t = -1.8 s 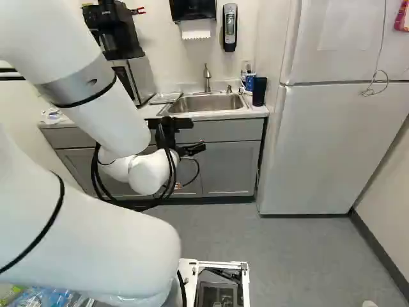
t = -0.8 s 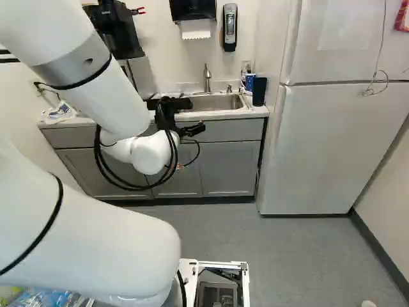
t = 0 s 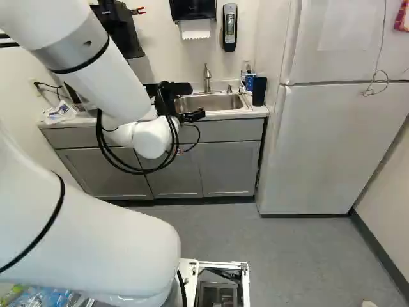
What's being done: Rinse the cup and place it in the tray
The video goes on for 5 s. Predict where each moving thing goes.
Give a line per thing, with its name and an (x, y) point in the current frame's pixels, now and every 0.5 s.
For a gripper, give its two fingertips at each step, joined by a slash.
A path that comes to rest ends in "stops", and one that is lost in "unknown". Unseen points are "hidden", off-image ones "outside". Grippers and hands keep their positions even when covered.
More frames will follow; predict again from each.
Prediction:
black robot gripper: (173, 112)/(203, 110) (172, 105)/(203, 103) (172, 98)/(203, 96) (171, 92)/(203, 91) (171, 87)/(203, 86) (170, 81)/(202, 80) (169, 75)/(202, 74) (169, 69)/(202, 68) (168, 63)/(201, 62) (167, 57)/(201, 57) (167, 54)/(201, 53)

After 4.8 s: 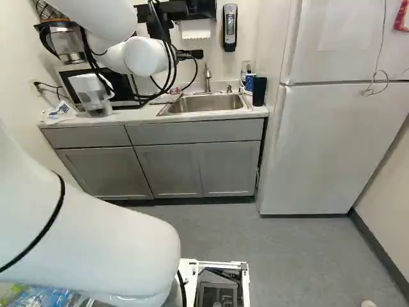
metal faucet lever: (206, 67) (206, 67) (204, 68) (202, 68) (200, 69) (192, 70) (181, 73) stops

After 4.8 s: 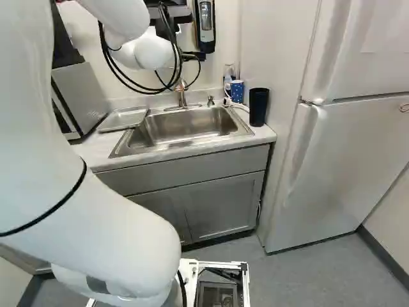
black robot gripper: (173, 55)/(203, 55) (176, 53)/(204, 54) (179, 55)/(204, 56) (179, 59)/(204, 61) (180, 63)/(203, 67) (180, 65)/(202, 68) (180, 61)/(201, 64) (181, 63)/(204, 66) (183, 65)/(206, 68) stops

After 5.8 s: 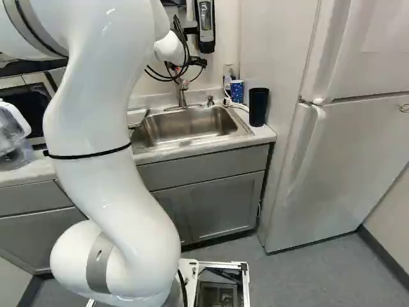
black robot gripper: (179, 68)/(205, 65) (180, 60)/(204, 60) (179, 59)/(203, 60) (175, 65)/(201, 67) (169, 83)/(199, 85) (163, 100)/(196, 101) (163, 97)/(196, 98) (167, 79)/(198, 82) (170, 69)/(198, 73) (172, 65)/(199, 70) (175, 69)/(201, 74)

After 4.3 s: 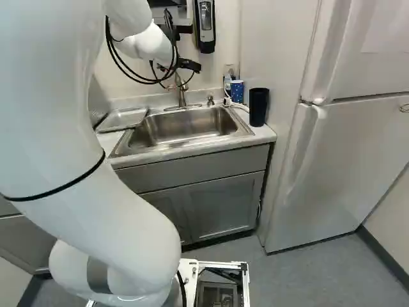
black robot gripper: (171, 64)/(199, 68) (174, 67)/(200, 72) (177, 71)/(201, 76) (179, 70)/(202, 74) (181, 68)/(202, 72) (181, 66)/(202, 70) (180, 65)/(201, 69) (177, 65)/(200, 70) (173, 67)/(197, 72) (169, 68)/(195, 74) (166, 69)/(194, 77)

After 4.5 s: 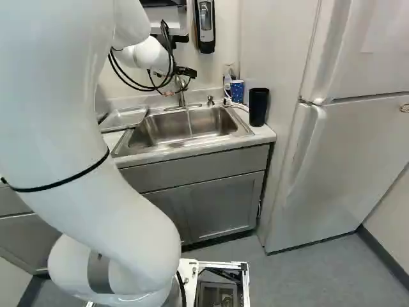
black robot gripper: (169, 68)/(195, 74) (166, 69)/(194, 77) (164, 71)/(192, 79) (161, 76)/(191, 85) (159, 83)/(188, 92) (153, 101)/(184, 107) (151, 103)/(182, 111) (150, 101)/(179, 112) (147, 98)/(176, 112) (146, 94)/(173, 112) (147, 90)/(171, 110)

